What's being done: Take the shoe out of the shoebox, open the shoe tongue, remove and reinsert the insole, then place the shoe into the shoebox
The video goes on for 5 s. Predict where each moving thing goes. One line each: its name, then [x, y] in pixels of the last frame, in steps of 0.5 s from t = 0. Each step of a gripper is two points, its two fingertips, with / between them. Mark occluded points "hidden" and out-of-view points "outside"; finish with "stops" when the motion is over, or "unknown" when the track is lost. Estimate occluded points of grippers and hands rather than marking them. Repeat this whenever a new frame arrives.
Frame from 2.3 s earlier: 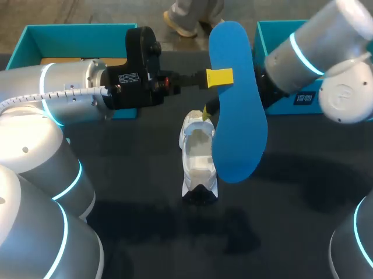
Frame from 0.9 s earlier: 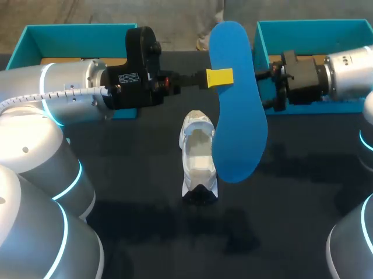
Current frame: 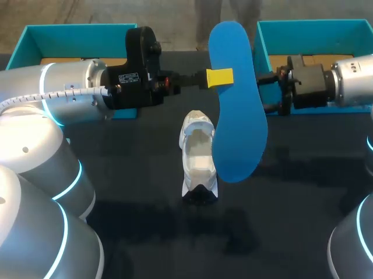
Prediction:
blue and black insole: [238, 105] [240, 107] [220, 108] [196, 109] [196, 99] [197, 100] [196, 103] [194, 107] [193, 110] [201, 110] [208, 109]
robot's left gripper: [232, 76]/[232, 76] [235, 81]/[235, 81] [218, 96]/[218, 98] [195, 106]/[195, 108] [193, 99]/[192, 101] [193, 99]/[193, 101] [188, 116]/[188, 117] [192, 122]/[192, 123] [193, 123]/[192, 124] [198, 125]/[197, 125] [211, 123]/[210, 123]
robot's right gripper: [236, 88]/[239, 109] [235, 88]/[239, 109] [236, 88]/[239, 109] [236, 88]/[239, 109] [235, 88]/[239, 109] [235, 88]/[239, 109] [235, 88]/[239, 109] [235, 87]/[239, 109] [235, 87]/[239, 109] [229, 91]/[232, 113] [217, 93]/[221, 115]

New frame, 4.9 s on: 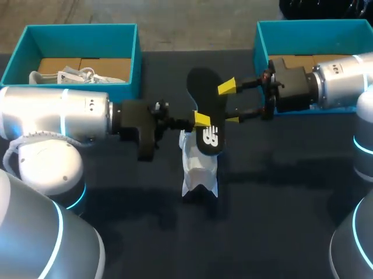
blue and black insole: [207, 109] [210, 108] [212, 107] [213, 108] [214, 111] [213, 114] [212, 116] [210, 117] [208, 119] [207, 123] [207, 124]
robot's left gripper: [208, 123]/[207, 124] [217, 124]/[216, 124] [215, 125]/[215, 126] [213, 122]/[211, 127] [205, 112]/[193, 132] [195, 96]/[175, 119] [200, 87]/[170, 110] [203, 82]/[167, 98] [209, 95]/[170, 104] [210, 94]/[172, 102] [213, 92]/[176, 101]
robot's right gripper: [219, 93]/[223, 115] [216, 97]/[218, 108] [216, 100]/[217, 103] [215, 102]/[215, 103] [216, 106]/[216, 107] [215, 108]/[216, 109] [213, 111]/[214, 112] [213, 110]/[213, 111] [210, 112]/[210, 113] [209, 116]/[209, 117] [209, 118]/[210, 119]

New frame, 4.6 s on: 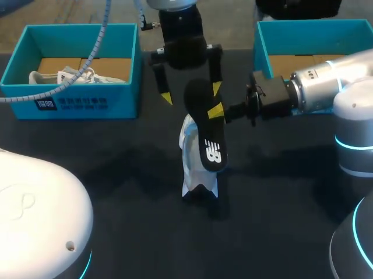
blue and black insole: [206, 123] [207, 124] [207, 123] [211, 123] [215, 122] [223, 118] [231, 115] [235, 111] stops
robot's left gripper: [211, 94]/[173, 102] [214, 92]/[177, 102] [218, 93]/[182, 105] [217, 94]/[181, 105] [224, 85]/[189, 101] [219, 85]/[189, 105] [216, 84]/[192, 108] [215, 84]/[198, 109] [214, 79]/[202, 106] [225, 80]/[216, 107] [234, 87]/[230, 101]
robot's right gripper: [209, 116]/[209, 117] [210, 118]/[210, 119] [210, 117]/[210, 118] [211, 118]/[211, 119] [217, 116]/[218, 117] [227, 113]/[228, 114] [236, 109]/[237, 110] [236, 103]/[236, 104] [240, 102]/[240, 103] [233, 105]/[233, 106] [233, 106]/[233, 107]

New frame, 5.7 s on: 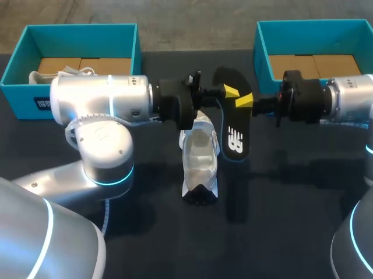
blue and black insole: [234, 112] [235, 115] [234, 116] [232, 118] [231, 118] [230, 119] [227, 121] [215, 126] [201, 132] [197, 142] [194, 142]
robot's left gripper: [238, 95]/[237, 97] [239, 97]/[239, 99] [239, 99]/[239, 101] [236, 101]/[236, 104] [234, 102]/[234, 104] [234, 102]/[234, 104] [236, 113]/[235, 115] [222, 117]/[222, 119] [211, 128]/[211, 131] [209, 136]/[209, 138] [204, 136]/[204, 139]
robot's right gripper: [235, 105]/[235, 106] [238, 105]/[238, 107] [256, 96]/[256, 117] [270, 97]/[271, 122] [271, 98]/[271, 122] [271, 98]/[271, 122] [271, 100]/[272, 124] [270, 119]/[273, 138] [261, 143]/[269, 158] [257, 146]/[267, 161] [247, 152]/[261, 159]

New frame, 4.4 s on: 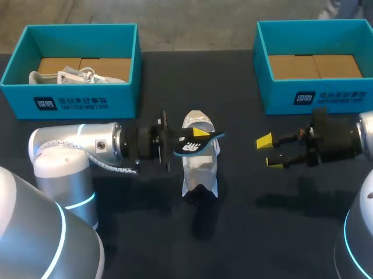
blue and black insole: [198, 142] [194, 142] [192, 142] [190, 146] [189, 150] [188, 153] [193, 154] [196, 155] [197, 157] stops
robot's left gripper: [209, 136]/[209, 139] [205, 137]/[206, 139] [202, 138]/[202, 140] [200, 146]/[200, 148] [198, 150]/[198, 152] [196, 153]/[196, 155] [202, 151]/[202, 154] [203, 156]/[203, 158] [203, 156]/[203, 158] [202, 156]/[203, 158] [204, 148]/[205, 159]
robot's right gripper: [257, 146]/[267, 162] [251, 148]/[264, 156] [233, 162]/[250, 166] [219, 169]/[237, 170] [211, 172]/[230, 172] stops

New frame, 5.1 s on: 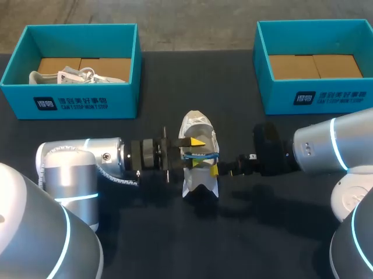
blue and black insole: [200, 158] [200, 158] [199, 158] [199, 158] [199, 157] [199, 155] [199, 152] [199, 151] stops
robot's left gripper: [205, 146]/[206, 158] [203, 154]/[203, 157] [203, 156]/[203, 158] [204, 153]/[204, 155] [203, 151]/[204, 159] [203, 158]/[203, 161] [205, 153]/[205, 156] [205, 147]/[205, 156] [205, 154]/[205, 156] [207, 147]/[207, 155] [203, 147]/[203, 155]

